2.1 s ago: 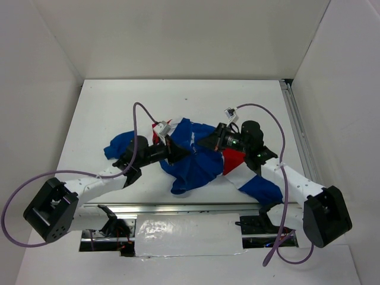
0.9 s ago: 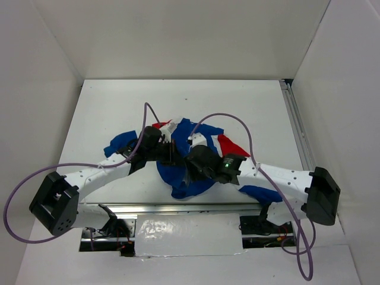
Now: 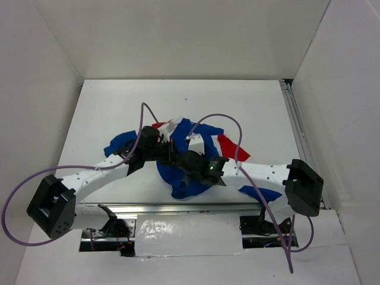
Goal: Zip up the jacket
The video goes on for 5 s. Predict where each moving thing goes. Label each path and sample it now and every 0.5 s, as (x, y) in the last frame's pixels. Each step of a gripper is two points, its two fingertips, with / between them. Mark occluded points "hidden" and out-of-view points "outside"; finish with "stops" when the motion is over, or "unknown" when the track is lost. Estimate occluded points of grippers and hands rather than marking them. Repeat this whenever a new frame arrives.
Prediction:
robot's left gripper: (186, 163)/(186, 163) (186, 163)/(186, 163) (186, 163)/(186, 163) (186, 163)/(186, 163) (188, 166)/(188, 166) (179, 166)/(186, 167) (175, 172)/(182, 171) (181, 177)/(187, 172) (179, 174)/(185, 168) (175, 171)/(181, 165) (179, 167)/(181, 165)
robot's right gripper: (189, 169)/(196, 167) (188, 167)/(194, 166) (189, 164)/(189, 164) (196, 165)/(196, 165) (194, 167)/(194, 167) (191, 167)/(191, 167) (184, 166)/(184, 166) stops

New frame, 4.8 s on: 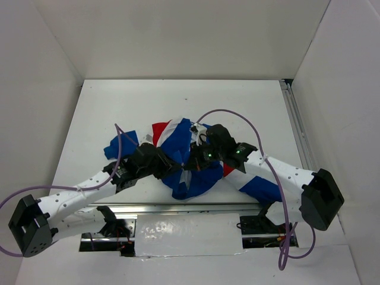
robot's left gripper: (178, 168)/(181, 165) (178, 167)/(182, 163) (177, 173)/(188, 163) (188, 181)/(201, 173) (191, 180)/(203, 170) (186, 176)/(195, 168) (188, 165)/(196, 158) (192, 162)/(192, 162) (191, 162)/(191, 162) (189, 164)/(189, 164) (186, 170)/(186, 170)
robot's right gripper: (184, 168)/(184, 168) (184, 169)/(184, 169) (185, 168)/(185, 168) (193, 170)/(193, 170) (197, 169)/(197, 169) (196, 168)/(196, 168) (195, 171)/(195, 171) (195, 171)/(195, 171) (197, 164)/(197, 164) (195, 162)/(195, 162) (194, 158)/(194, 158)

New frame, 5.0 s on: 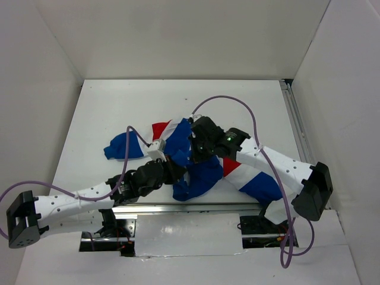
blue, red and white jacket: (197, 160) (197, 160) (197, 160) (197, 160) (197, 160) (197, 160) (197, 160) (197, 160) (200, 157) (207, 149) (211, 143)
robot's left gripper: (186, 170)/(186, 170) (181, 173)/(192, 173) (184, 176)/(194, 174) (181, 174)/(188, 171) (182, 169)/(186, 167) (179, 161)/(182, 159) (180, 163)/(180, 163) (180, 168)/(180, 168) (174, 168)/(174, 168) (163, 163)/(163, 163) (163, 157)/(163, 157)
robot's right gripper: (194, 158)/(194, 158) (198, 164)/(198, 164) (189, 166)/(189, 166) (187, 169)/(187, 169) (185, 166)/(185, 166) (185, 170)/(185, 170) (187, 167)/(187, 167) (196, 154)/(196, 154) (215, 126)/(215, 126) (230, 104)/(230, 104) (234, 99)/(234, 99)

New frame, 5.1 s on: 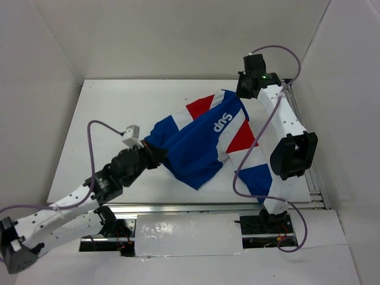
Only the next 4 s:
blue, red and white jacket: (211, 142) (216, 131) (212, 133) (211, 133) (211, 133) (211, 133) (205, 130) (185, 123) (180, 124)
robot's left gripper: (166, 149)/(166, 149) (170, 123)/(170, 123) (166, 127)/(166, 127) (154, 132)/(166, 126) (143, 119)/(156, 112) (151, 118)/(159, 114) (151, 107)/(151, 107) (113, 70)/(127, 63) (134, 90)/(149, 85)
robot's right gripper: (240, 96)/(240, 96) (247, 83)/(260, 87) (256, 142)/(273, 151) (248, 153)/(265, 161) (249, 151)/(261, 157) (253, 146)/(257, 149) (254, 146)/(257, 148) (243, 138)/(261, 144) (246, 124)/(263, 133)

